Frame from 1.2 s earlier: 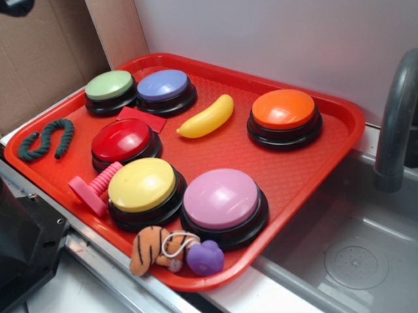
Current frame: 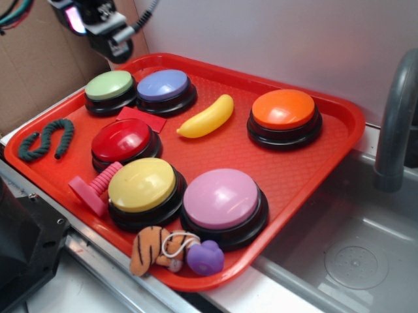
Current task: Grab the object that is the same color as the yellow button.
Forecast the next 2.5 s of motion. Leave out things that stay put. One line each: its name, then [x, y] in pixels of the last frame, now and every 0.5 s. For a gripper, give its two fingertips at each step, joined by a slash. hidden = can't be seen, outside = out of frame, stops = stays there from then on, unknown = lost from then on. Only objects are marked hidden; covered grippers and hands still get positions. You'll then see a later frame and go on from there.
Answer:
yellow toy banana: [209, 120] [209, 120] [209, 120] [209, 120] [210, 120] [195, 108]
robot's right gripper: [88, 35]/[119, 55] [157, 75]/[185, 98] [185, 102]/[211, 125] [191, 119]/[215, 142] [202, 125]/[218, 142] [191, 124]/[208, 139]

